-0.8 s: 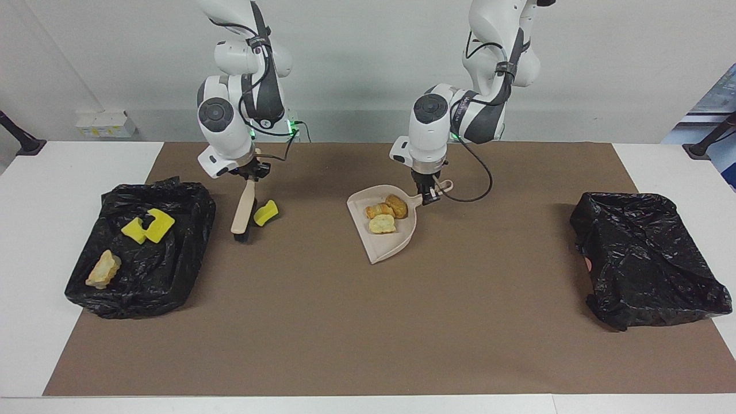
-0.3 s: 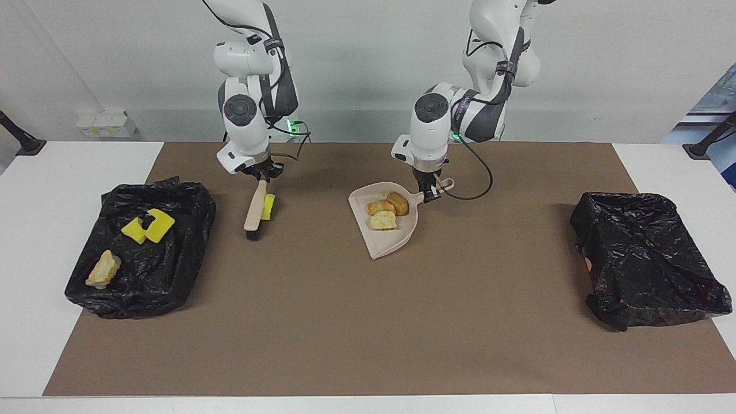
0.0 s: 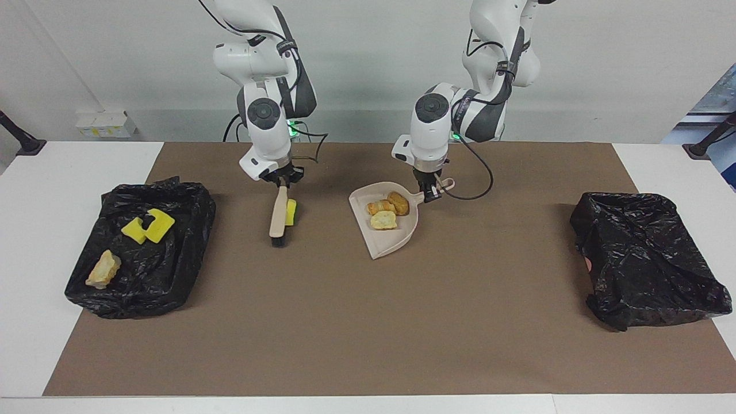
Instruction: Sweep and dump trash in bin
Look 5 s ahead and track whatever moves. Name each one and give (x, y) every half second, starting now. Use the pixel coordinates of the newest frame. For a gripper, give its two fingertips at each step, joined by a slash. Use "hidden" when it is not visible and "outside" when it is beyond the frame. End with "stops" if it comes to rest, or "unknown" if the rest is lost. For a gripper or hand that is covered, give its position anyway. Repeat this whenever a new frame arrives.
beige hand brush: (279, 212) (331, 217) (355, 208) (353, 192) (356, 184) (370, 181) (382, 180) stops
beige dustpan: (386, 215) (386, 215) (389, 215) (395, 217) (415, 222) (481, 222) (575, 215) (648, 215) (688, 224) (700, 230) (710, 217)
yellow sponge piece: (290, 212) (347, 217) (372, 209) (378, 209) (397, 212) (462, 212) (556, 206) (625, 206) (651, 219) (616, 249) (621, 255)
pale bread piece: (383, 221) (384, 220) (390, 220) (396, 221) (415, 226) (481, 227) (579, 218) (651, 217) (682, 227) (650, 248) (647, 258)
brown oval nugget: (398, 204) (398, 204) (399, 204) (406, 205) (426, 210) (492, 209) (585, 201) (656, 199) (689, 206) (649, 219) (638, 225)
small golden croissant: (381, 208) (382, 208) (384, 207) (390, 209) (410, 212) (475, 212) (568, 205) (638, 203) (668, 212) (629, 231) (622, 237)
robot's left gripper: (423, 194)/(427, 202) (423, 194)/(427, 202) (424, 194)/(428, 202) (433, 198)/(436, 206) (448, 204)/(451, 212) (519, 205)/(524, 215) (624, 192)/(631, 201) (705, 183)/(716, 192) outside outside outside
robot's right gripper: (280, 186)/(288, 186) (326, 193)/(334, 192) (353, 181)/(360, 180) (341, 161)/(349, 159) (346, 157)/(354, 156) (362, 154)/(369, 154) (378, 159)/(385, 159) (372, 162)/(391, 161) (347, 153)/(377, 151) (298, 150)/(332, 142) (226, 152)/(266, 143)

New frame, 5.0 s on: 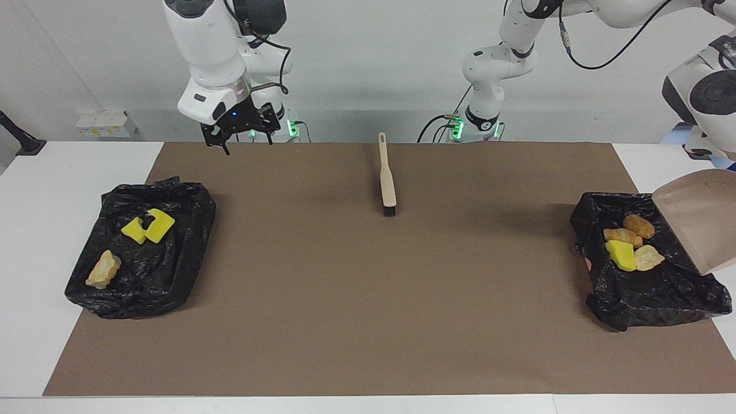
beige dustpan: (710, 217) (709, 214) (675, 221) (607, 247) (522, 268) (453, 283) (414, 287) (393, 286) stops
robot's left gripper: outside outside (732, 171)/outside (643, 199)/(656, 207) (541, 215)/(554, 221) (452, 236)/(464, 238) (410, 239)/(421, 240) (390, 245)/(400, 246) (384, 244)/(417, 246) (458, 222)/(494, 225) (536, 168)/(577, 172)
robot's right gripper: (228, 152)/(267, 143) (176, 149)/(217, 145) (168, 139)/(209, 137) (172, 140)/(213, 138) (164, 147)/(207, 146) stops

